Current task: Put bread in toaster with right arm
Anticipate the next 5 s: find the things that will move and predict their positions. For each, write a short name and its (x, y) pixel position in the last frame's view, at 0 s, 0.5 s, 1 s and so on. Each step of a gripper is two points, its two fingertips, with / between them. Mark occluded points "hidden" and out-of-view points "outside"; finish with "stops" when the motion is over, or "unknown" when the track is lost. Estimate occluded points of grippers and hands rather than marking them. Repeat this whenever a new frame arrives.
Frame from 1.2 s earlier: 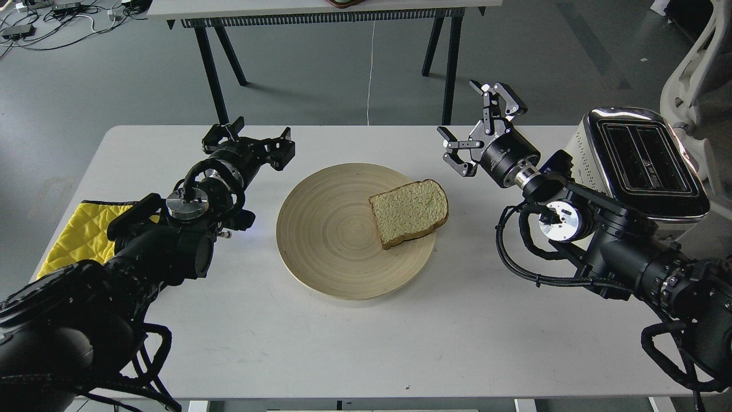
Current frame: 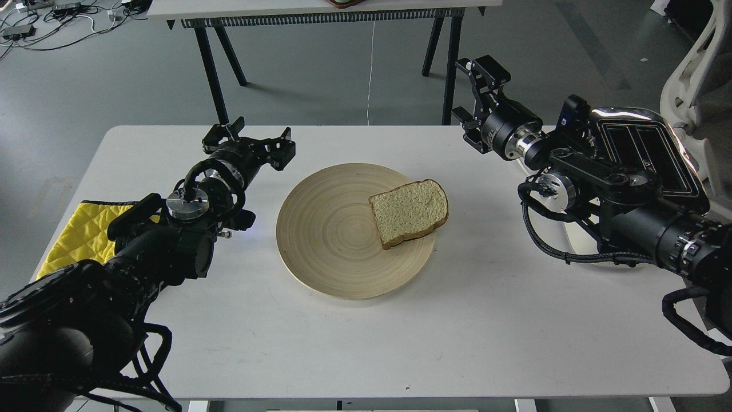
slice of bread: (408, 213) (408, 213) (408, 213) (408, 213) (408, 213) (408, 213) (408, 212) (403, 195) (418, 132) (524, 61) (663, 51)
robot's right gripper: (459, 67)/(454, 111) (463, 113)/(476, 147) (450, 153)/(464, 184) (437, 175)/(451, 199) (432, 183)/(442, 199) (436, 184)/(443, 195) (438, 186)/(442, 193) (436, 177)/(438, 181) (442, 107)/(443, 111) outside outside

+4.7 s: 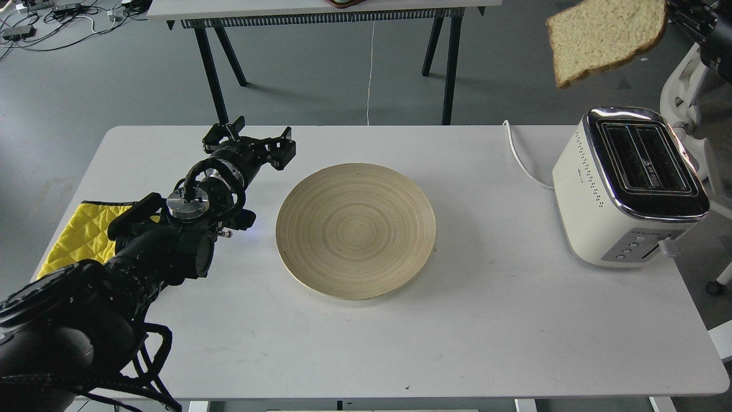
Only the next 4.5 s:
slice of bread: (605, 35) (720, 66) (691, 112) (675, 126) (663, 139) (657, 146) (629, 151) stops
robot's right gripper: outside outside outside (724, 84)/(729, 87) (705, 99)/(711, 102) (684, 112)/(693, 117) (647, 102)/(687, 129) outside/(606, 44) (459, 40)/(462, 84) (464, 90)/(445, 134)

